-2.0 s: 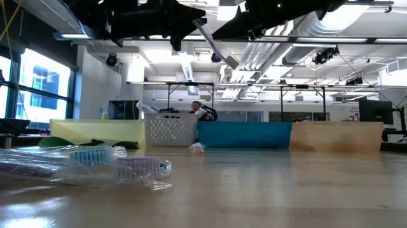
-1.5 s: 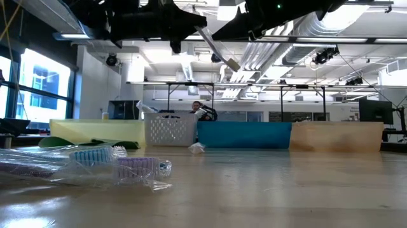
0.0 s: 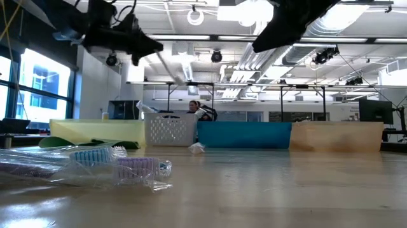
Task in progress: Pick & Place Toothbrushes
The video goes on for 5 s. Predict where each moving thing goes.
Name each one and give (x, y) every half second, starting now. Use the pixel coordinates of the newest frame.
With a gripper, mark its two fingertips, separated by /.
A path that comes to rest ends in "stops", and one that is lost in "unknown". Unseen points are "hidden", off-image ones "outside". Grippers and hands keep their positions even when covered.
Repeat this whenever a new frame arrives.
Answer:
wrapped toothbrush with yellowish bristles: (164, 63) (131, 77) (112, 94) (115, 109) (118, 113) (119, 111) (121, 112) (124, 115) hidden hidden hidden
robot's left gripper: (165, 47)/(165, 45) (134, 43)/(134, 42) (114, 73)/(115, 72) (121, 92)/(122, 91) (113, 104)/(118, 102) (117, 99)/(123, 98) (120, 96)/(125, 95) (122, 96)/(126, 101) (131, 73)/(135, 80) (146, 71)/(149, 73) (159, 58)/(161, 56)
robot's right gripper: (253, 48)/(255, 52) (253, 50)/(254, 52) (254, 50)/(254, 51) (254, 48)/(254, 50) (254, 48)/(254, 50) (254, 48)/(254, 50) (254, 48)/(254, 50) (254, 48)/(254, 50) (254, 47)/(254, 49) (254, 48)/(254, 50) (260, 57)/(259, 57)

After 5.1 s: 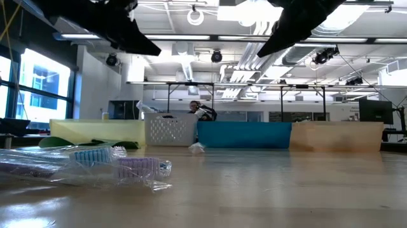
robot's left gripper: (159, 55)/(161, 53) (161, 47)/(160, 49) (164, 59)/(164, 58) (197, 65)/(202, 65) (201, 78)/(209, 77) (226, 81)/(230, 81) (216, 97)/(217, 97) (210, 101)/(215, 101) (197, 111)/(211, 113) (196, 128)/(211, 129) (187, 145)/(203, 145)
robot's right gripper: (259, 56)/(259, 56) (260, 54)/(260, 56) (258, 53)/(258, 55) (272, 30)/(272, 31) (298, 30)/(298, 30) (303, 46)/(303, 46) (302, 49)/(302, 49) (299, 62)/(299, 62) stops

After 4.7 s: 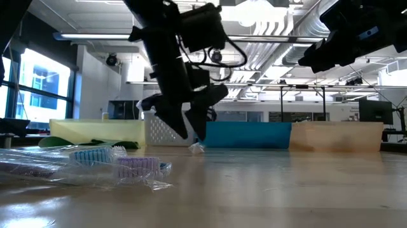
wrapped pale orange toothbrush: (197, 148) (195, 149) (198, 149) (210, 148) (228, 139) (206, 87) (192, 56) (189, 57) (196, 63) (193, 78) (170, 89)
robot's left gripper: (186, 136)/(202, 138) (186, 150)/(202, 151) (189, 162)/(204, 164) (206, 156)/(211, 156) (220, 142)/(221, 143) (197, 88)/(197, 89) (183, 45)/(184, 45) (181, 56)/(181, 56) (215, 55)/(215, 55) (187, 84)/(187, 84) (172, 86)/(172, 87)
robot's right gripper: (299, 63)/(299, 63) (299, 63)/(299, 63) (299, 63)/(299, 63) (299, 63)/(299, 63) (299, 63)/(299, 63) (300, 64)/(300, 64) (301, 66)/(300, 66) (301, 67)/(301, 67) (301, 67)/(301, 67) (289, 62)/(289, 62) (285, 59)/(285, 59)

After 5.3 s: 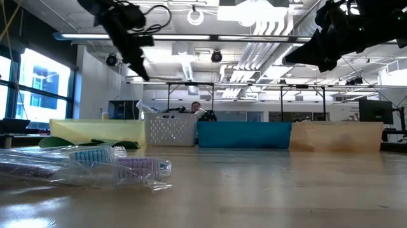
wrapped pale orange toothbrush: (151, 80) (124, 98) (107, 110) hidden hidden hidden hidden hidden hidden hidden hidden
robot's left gripper: (149, 80)/(150, 80) (111, 94)/(112, 95) (102, 110)/(103, 110) (96, 113)/(97, 115) (101, 111)/(104, 114) (131, 96)/(133, 97) (147, 59)/(147, 58) (152, 30)/(149, 28) (153, 6)/(151, 3) outside (147, 14)/(144, 12)

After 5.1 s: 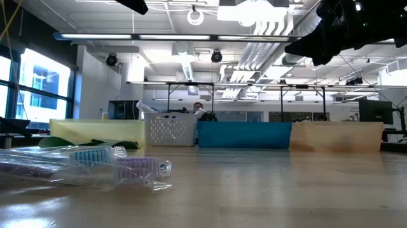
wrapped blue toothbrush: (88, 164) (88, 164) (88, 164) (88, 164) (88, 164) (88, 164) (88, 164) (75, 164) (65, 159) (79, 130) (155, 75)
wrapped purple toothbrush: (76, 172) (76, 172) (76, 172) (76, 172) (76, 172) (76, 172) (76, 172) (64, 178) (54, 184) stops
wrapped teal toothbrush: (58, 160) (58, 160) (58, 160) (58, 160) (58, 160) (58, 160) (58, 160) (44, 161) (33, 162) stops
robot's left gripper: (147, 13)/(144, 11) (149, 14)/(146, 12) (142, 12)/(139, 10) (114, 25)/(110, 22) (93, 68)/(78, 62) (63, 117)/(31, 109) (41, 149)/(1, 142) (29, 168)/outside (12, 168)/(7, 168) (48, 137)/(45, 137) (142, 84)/(141, 84)
robot's right gripper: (285, 50)/(285, 50) (282, 48)/(282, 48) (281, 42)/(281, 42) (276, 55)/(276, 56) (273, 68)/(273, 68) stops

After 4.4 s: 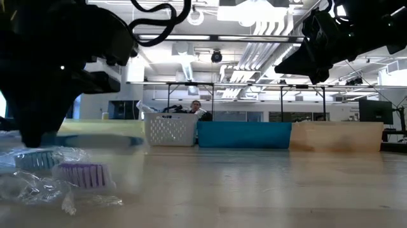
wrapped blue toothbrush: (64, 141) (140, 86) (197, 44) (214, 29) (216, 27) (216, 27) (216, 27) (216, 28) (217, 30) (217, 32) (225, 44)
robot's left gripper: (38, 147)/(36, 147) (121, 93)/(120, 93) (202, 44)/(201, 44) (219, 27)/(219, 27) (219, 26)/(219, 26) (219, 26)/(219, 26) (219, 27)/(219, 26) (219, 28)/(219, 25) (219, 30)/(218, 25) (220, 27)/(217, 25) (183, 21)/(179, 21)
robot's right gripper: (274, 71)/(274, 71) (274, 70)/(274, 70) (269, 32)/(269, 33) (270, 7)/(267, 14) outside/(238, 11) (221, 2)/(220, 13) (221, 4)/(221, 5) (221, 3)/(221, 5) (221, 7)/(221, 8) (220, 14)/(220, 15) (224, 29)/(225, 29)

